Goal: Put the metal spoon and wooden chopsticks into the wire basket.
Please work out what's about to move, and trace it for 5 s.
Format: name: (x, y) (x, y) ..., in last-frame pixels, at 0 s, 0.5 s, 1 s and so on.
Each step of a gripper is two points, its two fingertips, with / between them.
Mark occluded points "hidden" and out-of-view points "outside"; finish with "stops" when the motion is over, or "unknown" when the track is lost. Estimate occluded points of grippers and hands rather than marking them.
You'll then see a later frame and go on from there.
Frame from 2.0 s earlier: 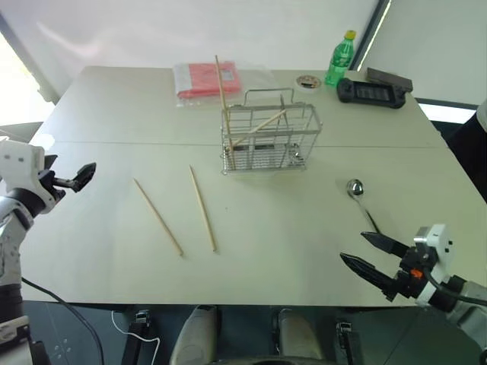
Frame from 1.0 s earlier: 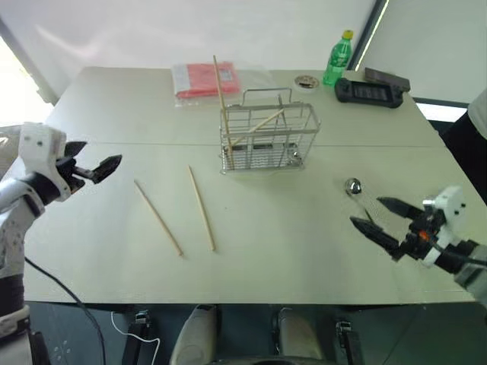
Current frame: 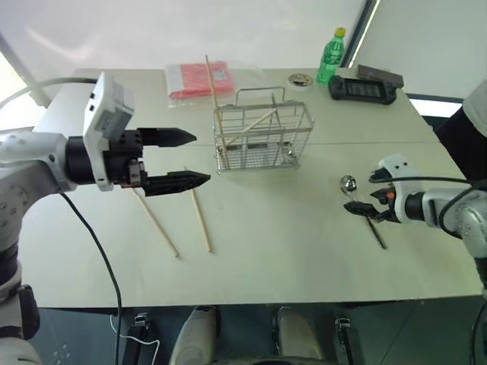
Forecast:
metal spoon: (363, 210) (364, 209) (365, 208) (363, 108) (322, 60) (283, 98) (272, 121) (275, 121) (282, 121) (288, 122) (294, 123)
left gripper: (211, 177)/(197, 138) (212, 176)/(198, 137) (214, 176)/(199, 136) (214, 156)/(197, 117) (216, 141)/(198, 103) (215, 136)/(196, 99) (207, 131)/(187, 96) (180, 127)/(153, 102) (137, 159)/(108, 161) (155, 186)/(126, 191) (145, 193)/(140, 194)
right gripper: (344, 206)/(370, 195) (348, 202)/(365, 194) (352, 198)/(360, 194) (357, 100)/(363, 97) (319, 52)/(324, 48) (281, 86)/(291, 84) (277, 89)/(306, 86) (318, 81)/(346, 56) (304, 195)/(310, 158) (297, 190)/(307, 157) (299, 186)/(313, 153)

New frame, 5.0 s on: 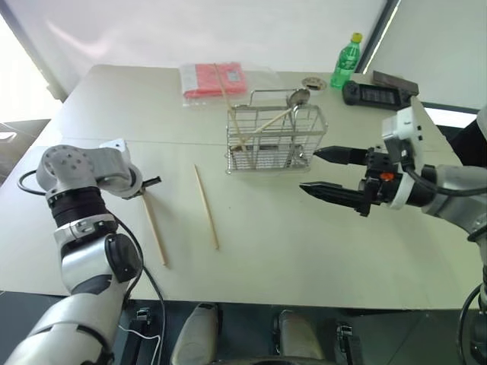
metal spoon: (294, 123) (298, 122) (287, 120) (284, 120) (284, 120) (284, 120) (286, 121) (284, 120) (285, 120) (291, 122) (292, 122)
wooden chopstick: (153, 224) (97, 68) (229, 27) (240, 56) (242, 86) (241, 109) (245, 115) (242, 114) (243, 114) (250, 115) (251, 114)
wooden chopstick: (206, 207) (207, 206) (200, 208) (198, 208) (198, 208) (198, 208) (200, 208) (198, 208) (198, 209) (196, 210) (196, 63)
left gripper: (145, 193)/(140, 194) (88, 50)/(82, 53) (219, 0)/(213, 0) (240, 25)/(234, 24) (249, 56)/(243, 53) (245, 49)/(222, 37) (171, 35)/(156, 29) (193, 140)/(161, 142) (201, 174)/(176, 176) (196, 181)/(191, 181) (187, 52)/(181, 52)
right gripper: (299, 186)/(313, 153) (304, 182)/(320, 153) (302, 185)/(322, 158) (308, 178)/(330, 154) (312, 173)/(335, 150) (311, 168)/(334, 145) (307, 168)/(329, 147) (300, 167)/(321, 146) (302, 168)/(324, 146) stops

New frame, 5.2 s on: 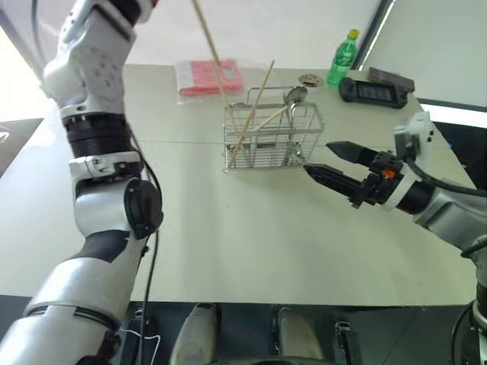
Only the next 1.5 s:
wooden chopstick: (252, 114) (242, 113) (238, 112) (235, 112)
wooden chopstick: (196, 4) (229, 38) (238, 81) (243, 112)
left gripper: (183, 0)/(177, 0) (226, 27)/(220, 26) (242, 62)/(236, 59) (253, 87)/(243, 80)

